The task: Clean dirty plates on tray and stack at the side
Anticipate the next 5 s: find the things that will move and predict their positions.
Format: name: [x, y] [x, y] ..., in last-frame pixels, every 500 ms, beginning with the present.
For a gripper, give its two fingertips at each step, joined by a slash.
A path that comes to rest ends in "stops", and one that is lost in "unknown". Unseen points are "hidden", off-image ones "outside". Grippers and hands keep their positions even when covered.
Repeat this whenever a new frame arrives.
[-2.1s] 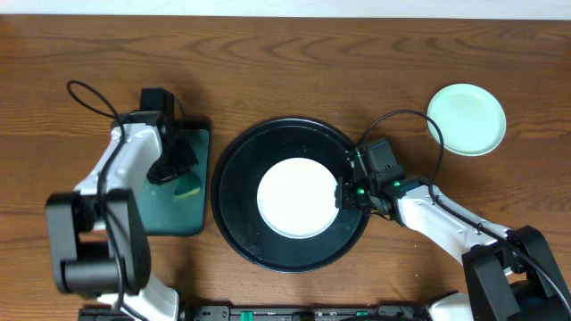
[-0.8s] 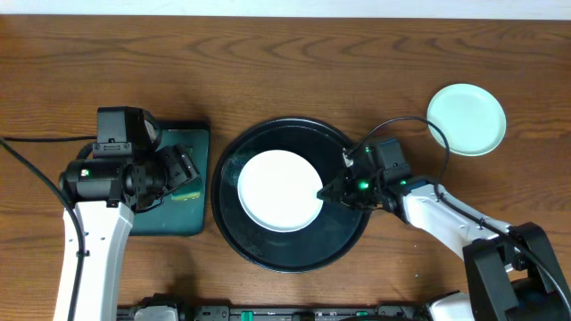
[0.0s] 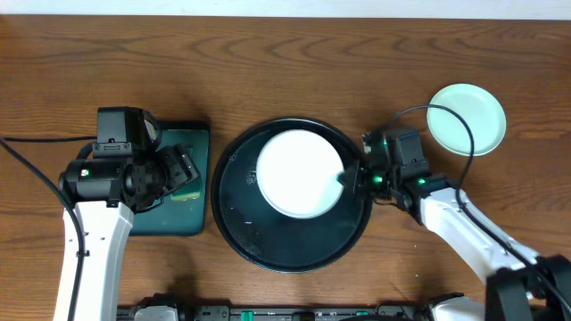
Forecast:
white plate: [300, 174] [330, 211] [304, 225] [273, 174] [307, 161] [337, 153] [340, 143] [329, 158] [324, 163] [322, 164] [319, 163]
robot's right gripper: [342, 180]/[342, 180] [377, 222]/[377, 222] [344, 223]/[344, 223] [310, 160]/[310, 160] [349, 158]/[349, 158] [371, 134]/[371, 134] [360, 130]/[360, 130] [330, 141]/[330, 141] [317, 144]/[317, 144] stops

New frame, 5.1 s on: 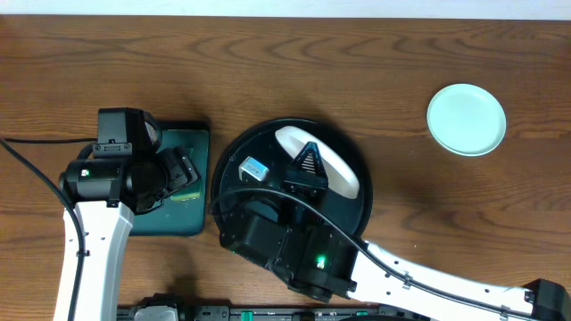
white plate: [318, 162] [307, 163] [337, 132] [354, 119] [360, 118] [351, 121] [332, 127] [396, 116] [461, 116] [474, 120] [468, 118]
robot's right gripper: [312, 146]/[312, 146] [316, 137]/[316, 137] [391, 103]/[391, 103] [410, 111]/[430, 122] [362, 142]/[380, 154] [371, 140]/[373, 142] [366, 140]/[366, 140] [415, 122]/[415, 122] [499, 143]/[499, 143] [500, 150]/[500, 150] [503, 140]/[504, 142]

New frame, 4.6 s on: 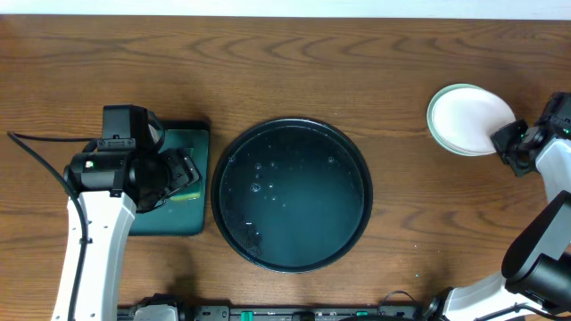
robot's left gripper: [161, 191]/[194, 171] [161, 191]/[194, 171] [158, 175]/[192, 158] [136, 182]/[176, 168] [126, 212]/[168, 200] [130, 225]/[172, 213] [130, 225]/[172, 213] [126, 191]/[171, 186] [148, 177]/[192, 184] [160, 168]/[201, 177] [171, 180]/[208, 186]
robot's right gripper: [502, 147]/[502, 147] [501, 138]/[501, 138] [456, 106]/[465, 109] [408, 102]/[453, 102] [409, 109]/[455, 110] stops

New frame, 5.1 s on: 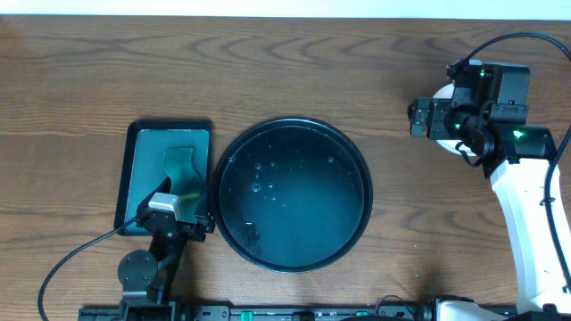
robot's right gripper: [409, 110]/[455, 111] [409, 110]/[455, 111] [408, 113]/[454, 114] [408, 114]/[454, 115] [424, 108]/[476, 107] [420, 181]/[472, 180] [408, 234]/[455, 234] [412, 221]/[460, 221] [421, 177]/[478, 168] [413, 179]/[470, 166] [411, 178]/[466, 166]

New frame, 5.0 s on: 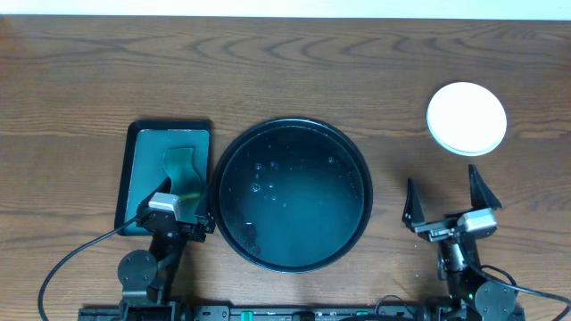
robot's right gripper: [411, 178]/[466, 166] [411, 180]/[458, 179] stops

